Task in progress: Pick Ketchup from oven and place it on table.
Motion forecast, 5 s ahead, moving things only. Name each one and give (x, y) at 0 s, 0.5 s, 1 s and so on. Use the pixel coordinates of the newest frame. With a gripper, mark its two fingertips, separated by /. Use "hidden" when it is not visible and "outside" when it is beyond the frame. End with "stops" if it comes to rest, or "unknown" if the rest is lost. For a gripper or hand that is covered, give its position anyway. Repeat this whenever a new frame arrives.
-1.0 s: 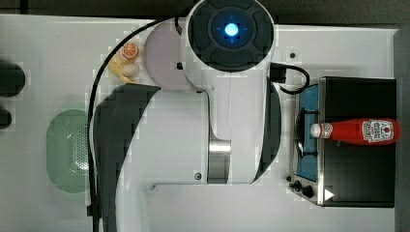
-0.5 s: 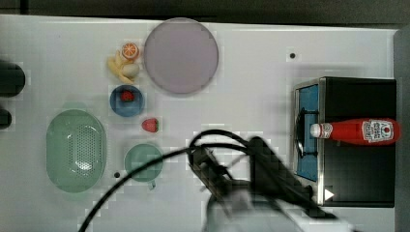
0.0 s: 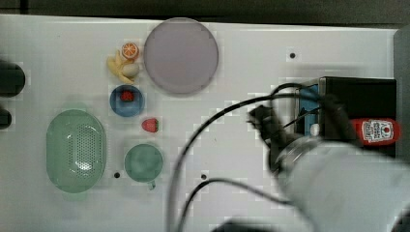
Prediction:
red ketchup bottle: (357, 131) (357, 131) (357, 131) (357, 131) (361, 130) (368, 127) (374, 125) hidden hidden hidden hidden
gripper: (284, 167)/(260, 124) (335, 175)/(326, 136) (378, 161)/(375, 123) (384, 150)/(385, 115) (373, 147)/(375, 115) (374, 147)/(375, 123) (388, 138)/(389, 113) (373, 131)/(367, 103) (290, 98)/(274, 71) (225, 107)/(207, 86) (213, 122)/(200, 104)

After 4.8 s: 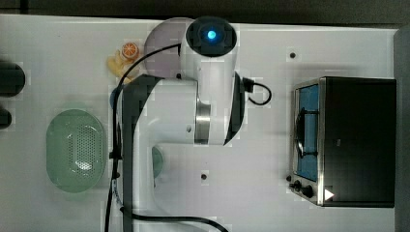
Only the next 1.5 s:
gripper: (209, 118)/(195, 99) (223, 137)/(212, 118) (225, 150)/(213, 130) (219, 136)/(205, 112)

